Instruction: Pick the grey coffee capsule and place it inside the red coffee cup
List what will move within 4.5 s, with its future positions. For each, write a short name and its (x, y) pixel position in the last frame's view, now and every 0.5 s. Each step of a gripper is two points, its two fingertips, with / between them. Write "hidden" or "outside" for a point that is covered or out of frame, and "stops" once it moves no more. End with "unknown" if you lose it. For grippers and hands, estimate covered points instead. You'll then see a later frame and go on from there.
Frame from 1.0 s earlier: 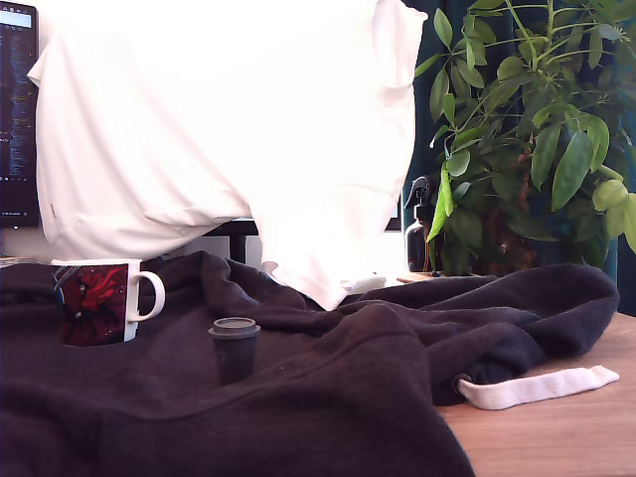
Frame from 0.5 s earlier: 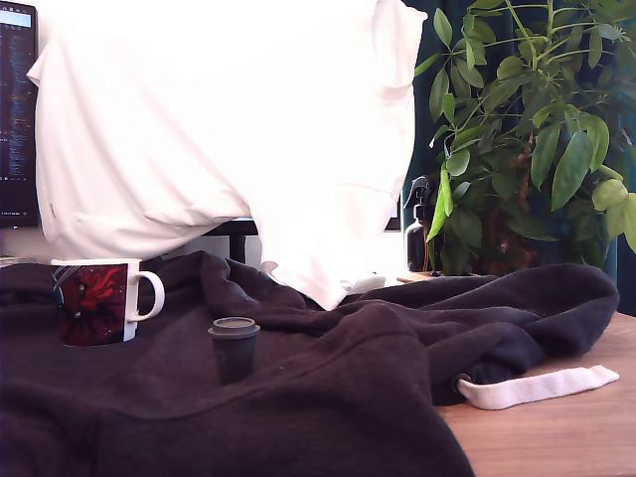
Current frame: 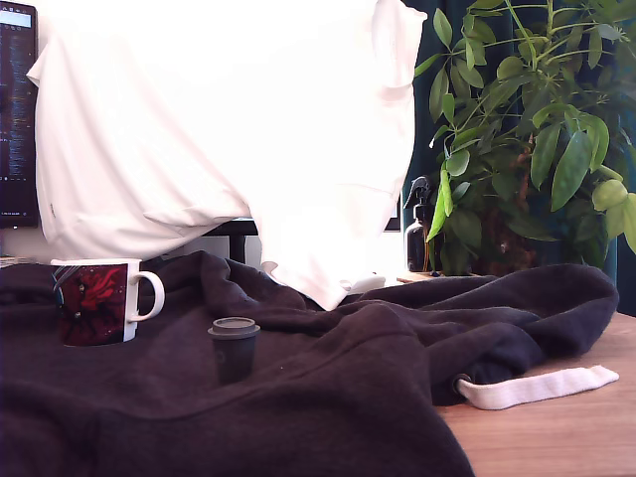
grey coffee capsule: (235, 350) (235, 350) (235, 350) (231, 344) (212, 315) (186, 284) (127, 241) (96, 243) hidden hidden
gripper: (12, 103)/(13, 103) (112, 202)/(122, 197) (189, 289)/(223, 288) (236, 341)/(269, 341) (247, 348)/(262, 348) (184, 267)/(200, 267) (126, 220)/(143, 219) (96, 245)/(115, 244) (79, 246)/(128, 243) (51, 154)/(101, 151)

